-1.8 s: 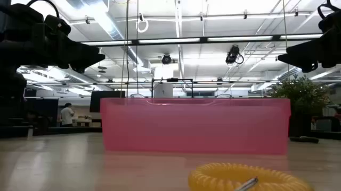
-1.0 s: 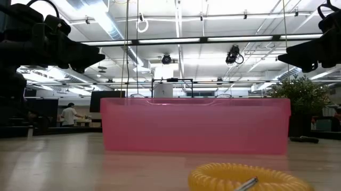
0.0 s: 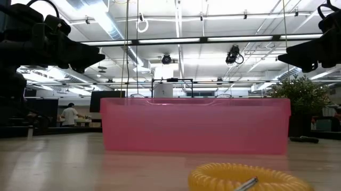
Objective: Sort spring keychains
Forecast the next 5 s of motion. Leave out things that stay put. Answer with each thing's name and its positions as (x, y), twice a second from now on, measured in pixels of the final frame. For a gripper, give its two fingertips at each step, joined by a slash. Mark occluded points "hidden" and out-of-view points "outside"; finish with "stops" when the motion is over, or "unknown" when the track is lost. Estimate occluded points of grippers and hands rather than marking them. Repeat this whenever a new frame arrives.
right gripper: (278, 56)/(278, 59) (278, 56)/(278, 59) (278, 56)/(278, 59) (278, 56)/(278, 59) (278, 55)/(278, 58) (306, 29)/(308, 36) (325, 11)/(323, 23) outside outside outside outside

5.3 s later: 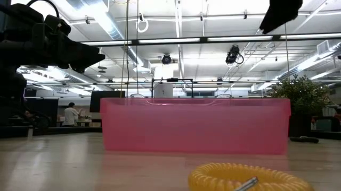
right gripper: (261, 28)/(264, 33) (263, 66)/(271, 71) (261, 70)/(270, 74) (252, 67)/(261, 72) (250, 77)/(258, 80) (252, 95)/(259, 97) (258, 112)/(266, 113) (260, 121)/(268, 122) (263, 131)/(271, 132) (264, 135)/(271, 136) (266, 135)/(269, 136)

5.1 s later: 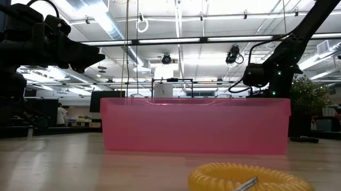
yellow spring keychain: hidden hidden hidden hidden hidden (211, 61) (209, 57) (207, 53) hidden hidden hidden
right gripper: (266, 135)/(269, 136) (267, 135)/(270, 135) (259, 124)/(262, 125) (245, 105)/(248, 106) (226, 80)/(229, 82) (211, 59)/(213, 62) (209, 54)/(211, 58) (207, 51)/(209, 55) (208, 53)/(210, 58) (212, 43)/(212, 50) (220, 19)/(217, 29)

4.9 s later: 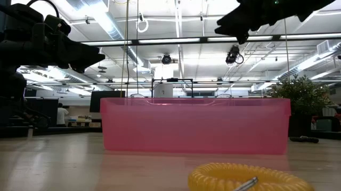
right gripper: (217, 22)/(215, 31) (230, 7)/(224, 20) (261, 5)/(255, 20) (281, 3)/(281, 14) (301, 1)/(307, 9) (321, 16)/(332, 41) (333, 26)/(340, 53) outside outside outside outside

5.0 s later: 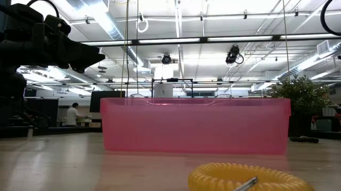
yellow spring keychain: hidden hidden hidden hidden (246, 8) (226, 20) (215, 30) (207, 38) (198, 47) (197, 50) (197, 51)
right gripper: outside outside outside outside (247, 6)/(247, 11) (228, 19)/(228, 23) (217, 28)/(217, 33) (208, 37)/(209, 41) (199, 45)/(200, 49) (197, 48)/(198, 51) (197, 49)/(198, 53)

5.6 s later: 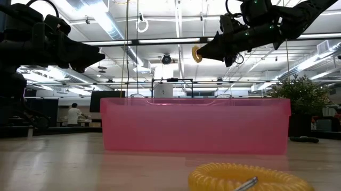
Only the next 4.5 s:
right gripper: (197, 51)/(198, 54) (197, 55)/(200, 61) (198, 45)/(199, 53) (201, 23)/(198, 34) (205, 4)/(201, 18) outside outside (203, 37)/(208, 43) (218, 137)/(246, 140) (214, 153)/(244, 161)

